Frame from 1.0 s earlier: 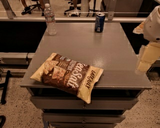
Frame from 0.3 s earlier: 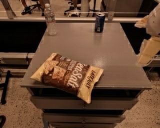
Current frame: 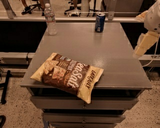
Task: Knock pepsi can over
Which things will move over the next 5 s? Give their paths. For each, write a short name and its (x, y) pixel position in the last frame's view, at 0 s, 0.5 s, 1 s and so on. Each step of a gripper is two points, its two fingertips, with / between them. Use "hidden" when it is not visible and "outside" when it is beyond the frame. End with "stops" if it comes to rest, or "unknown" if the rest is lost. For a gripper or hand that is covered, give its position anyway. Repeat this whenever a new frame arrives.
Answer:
blue Pepsi can: (100, 23) (100, 23) (100, 23) (100, 23) (100, 23) (100, 23) (100, 23) (99, 23) (98, 23) (99, 22) (100, 19)
robot gripper with yellow fingers: (136, 56)/(136, 19) (126, 45)/(131, 13) (122, 40)/(128, 11) (114, 39)/(123, 15) (106, 35)/(116, 19) (100, 32)/(109, 18) (96, 29)/(102, 17) (93, 26)/(99, 17) (94, 22)/(97, 17) (95, 21)/(98, 16) (96, 19)/(98, 14)

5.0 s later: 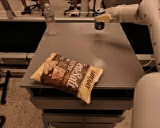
blue Pepsi can: (100, 19) (103, 24) (106, 28) (110, 30) (110, 37) (109, 41) (108, 44) (108, 46) (106, 44) stops
robot gripper with yellow fingers: (96, 19)/(98, 14) (99, 25)/(100, 17) (102, 30)/(103, 21) (107, 34)/(105, 23) (108, 42)/(103, 31) (107, 47)/(102, 36) (109, 53)/(98, 38) (113, 58)/(95, 37) (116, 58)/(95, 34) (118, 56)/(100, 31) (121, 51)/(112, 24)

